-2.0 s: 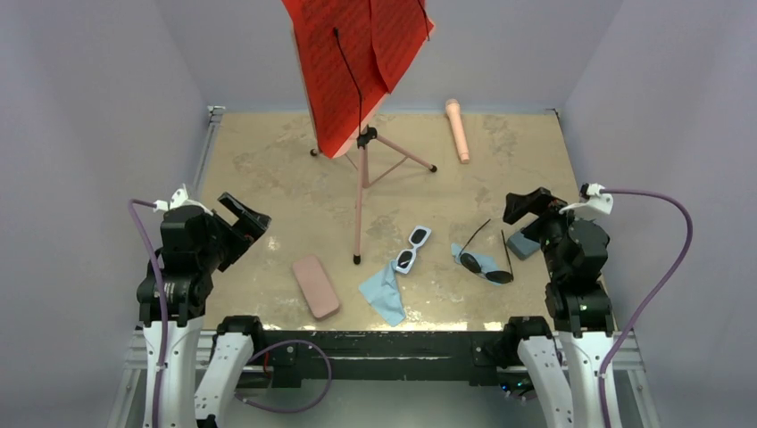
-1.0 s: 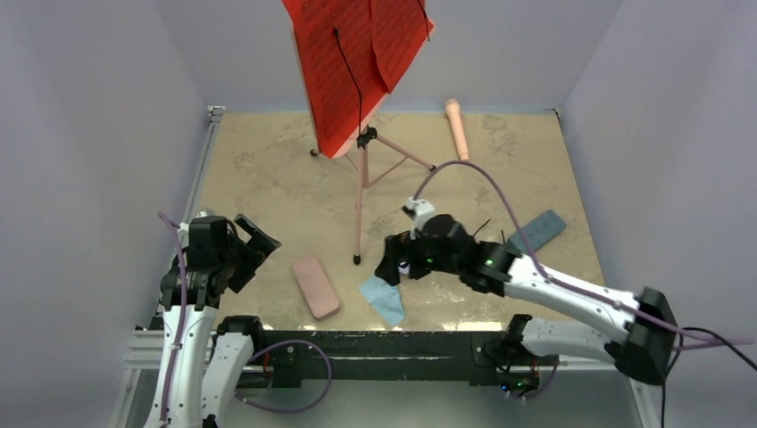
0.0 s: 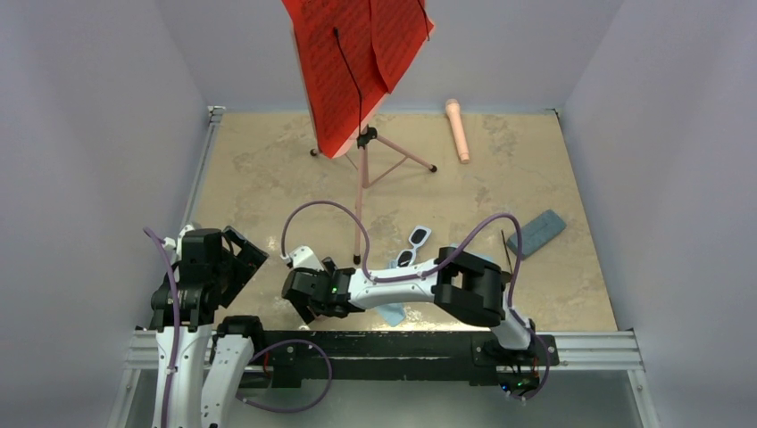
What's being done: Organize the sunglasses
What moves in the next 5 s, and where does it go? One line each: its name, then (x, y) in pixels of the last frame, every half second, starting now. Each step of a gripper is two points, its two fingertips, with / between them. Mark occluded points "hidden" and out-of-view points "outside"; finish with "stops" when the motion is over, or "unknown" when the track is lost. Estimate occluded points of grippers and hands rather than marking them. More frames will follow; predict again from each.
pink glasses case: hidden (317, 281) (334, 273) (343, 270) (363, 253) (385, 225) (395, 222) (398, 225) (399, 227) (405, 244) (392, 258)
robot's left gripper: (241, 285)/(266, 255) (292, 266)/(313, 248) (330, 272)/(341, 267) (340, 270)/(342, 268) (348, 250)/(354, 252) (373, 223)/(382, 229) (381, 223)/(388, 231) (385, 227)/(392, 236) (382, 227)/(405, 254) (385, 259)/(385, 287) (402, 268)/(393, 290)
robot's right gripper: (308, 307)/(332, 288) (329, 302)/(346, 278) (361, 293)/(368, 263) (363, 291)/(367, 260) (395, 248)/(423, 241) (405, 249)/(414, 268) (404, 224)/(404, 247) (405, 210)/(404, 235) (399, 217)/(404, 232) (400, 244)/(410, 232) (388, 266)/(394, 243)

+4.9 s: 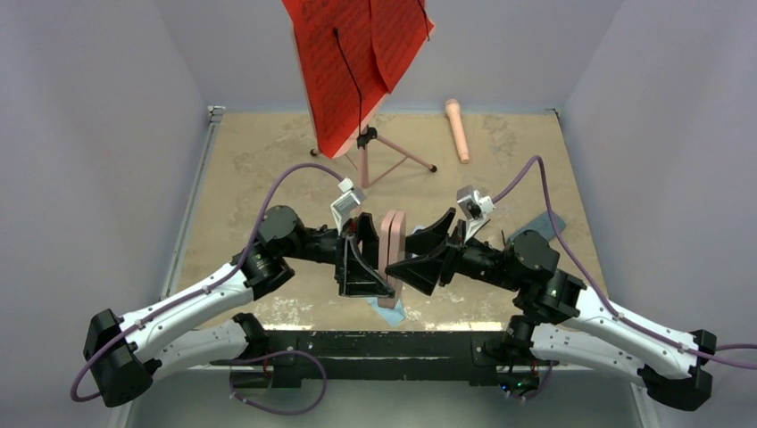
pink glasses case: (392, 258) (393, 256) (398, 267) (401, 270) (399, 270) (386, 278) (384, 294) (380, 295) (357, 285) (324, 268) (312, 262)
robot's left gripper: (402, 269)/(394, 290) (398, 261)/(387, 278) (390, 266)/(374, 281) (391, 266)/(373, 278) (386, 255)/(377, 271) (361, 245)/(375, 259) (362, 256)/(375, 267) (365, 268)/(365, 269) (330, 274)/(331, 274) (285, 270)/(286, 269) (286, 283)/(287, 282)
robot's right gripper: (388, 264)/(394, 242) (393, 263)/(396, 239) (409, 284)/(394, 257) (419, 293)/(400, 262) (416, 290)/(402, 261) (403, 298)/(394, 278) (402, 313)/(396, 293) (399, 317)/(396, 296) (406, 270)/(424, 239) (413, 263)/(435, 238) (409, 272)/(430, 250)

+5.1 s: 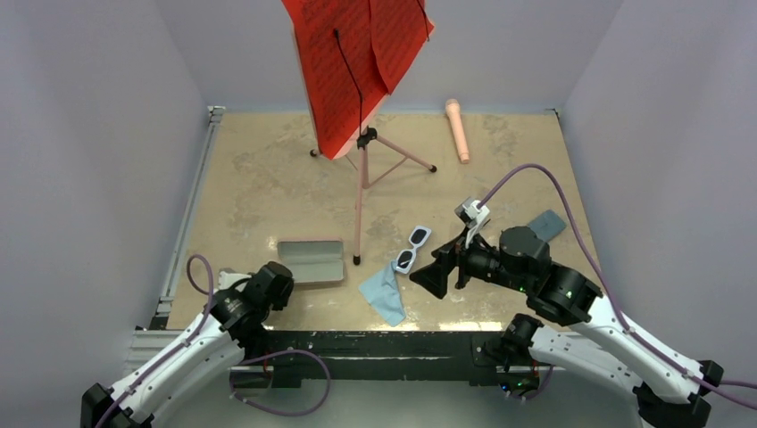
robot's left gripper: (288, 286)/(289, 280) (295, 294)/(301, 278) (288, 311)/(302, 278) (275, 301)/(299, 273) (268, 303)/(293, 276) (271, 302)/(297, 276) (273, 304)/(300, 278) (294, 306)/(323, 285) (336, 303)/(363, 290) (363, 298)/(378, 292) (368, 304)/(378, 301)
robot's right gripper: (411, 274)/(431, 253) (414, 276)/(433, 255) (411, 274)/(435, 261) (390, 317)/(415, 301) (376, 332)/(391, 318) (383, 326)/(392, 318) (391, 323)/(392, 322) (398, 317)/(398, 317) (416, 322)/(416, 322) stops

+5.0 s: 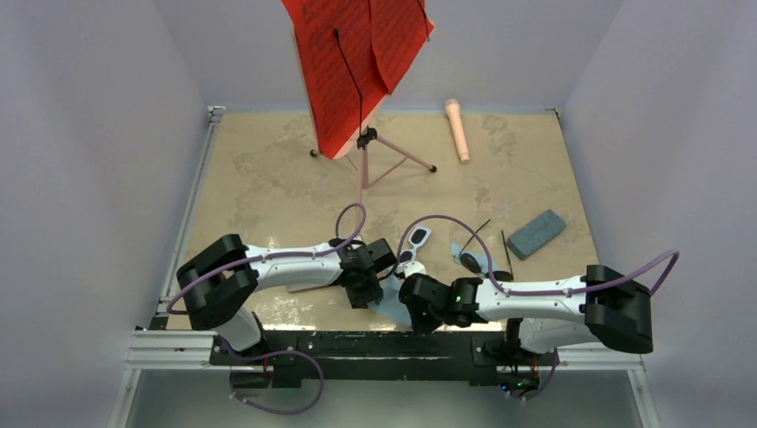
light blue cleaning cloth: (393, 300) (394, 301) (392, 301) (383, 304) (379, 311) (396, 294) (394, 294) (390, 294) stops
robot's left gripper: (367, 305)/(376, 302) (373, 309)/(377, 307) (372, 303)/(372, 303) (364, 286)/(364, 286) (362, 288)/(362, 288) (396, 268)/(396, 268) (384, 270)/(384, 270) (376, 275)/(376, 275) (374, 278)/(374, 278) (367, 278)/(378, 278) (359, 272)/(393, 275)
robot's right gripper: (414, 327)/(414, 327) (413, 327)/(413, 327) (414, 327)/(414, 327) (397, 328)/(397, 328) (397, 328)/(397, 328) (423, 304)/(423, 304) (411, 311)/(411, 311) (401, 319)/(401, 319) (399, 319)/(399, 319) (391, 318)/(398, 318) (399, 313)/(415, 319)

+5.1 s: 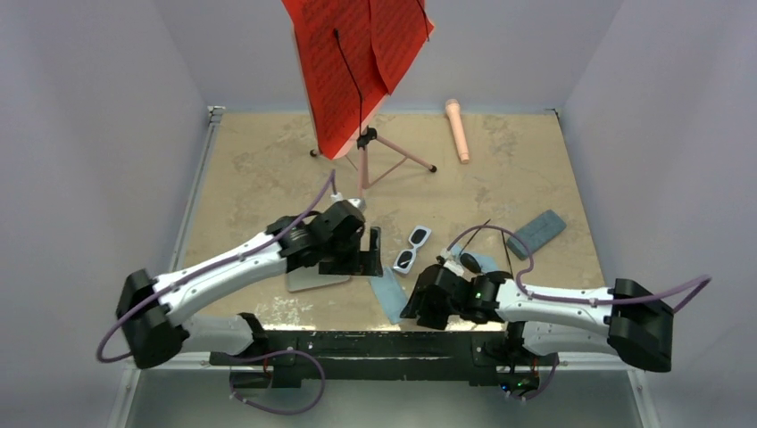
light blue cleaning cloth: (388, 294) (388, 294) (388, 294) (393, 292) (406, 296) (410, 298) (401, 296) (369, 286) (333, 277) (323, 276) (321, 275)
robot's left gripper: (347, 272)/(381, 273) (306, 283)/(340, 277) (300, 286)/(335, 279) (321, 287)/(355, 283) (363, 283)/(388, 282) (377, 287)/(393, 287) (393, 291)/(393, 291) (381, 279)/(381, 279) (311, 278)/(311, 278) (299, 278)/(299, 278) (297, 280)/(297, 280)
robot's right gripper: (402, 315)/(417, 322) (395, 315)/(402, 320) (400, 314)/(402, 316) (414, 306)/(414, 306) (432, 308)/(432, 308) (434, 308)/(434, 308) (434, 308)/(434, 308) (411, 297)/(411, 297) (347, 268)/(347, 268) (335, 268)/(335, 268) (338, 265)/(338, 265)

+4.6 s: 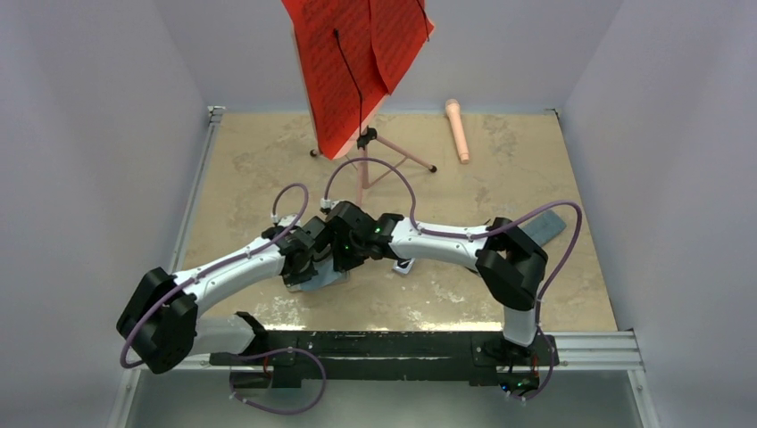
robot's left gripper: (298, 279)/(298, 279) (297, 281)/(297, 281) (300, 273)/(300, 273) (299, 271)/(299, 271) (299, 271)/(299, 271) (296, 277)/(297, 277) (285, 280)/(301, 273) (276, 282)/(309, 264) (269, 288)/(301, 269) (268, 292)/(298, 270) (277, 294)/(304, 275)
robot's right gripper: (336, 268)/(336, 268) (339, 264)/(339, 264) (339, 270)/(339, 270) (338, 271)/(338, 271) (339, 270)/(339, 270) (343, 269)/(343, 269) (337, 271)/(347, 268) (344, 269)/(369, 265) (400, 246)/(423, 258) (403, 240)/(418, 252) (410, 246)/(412, 247)

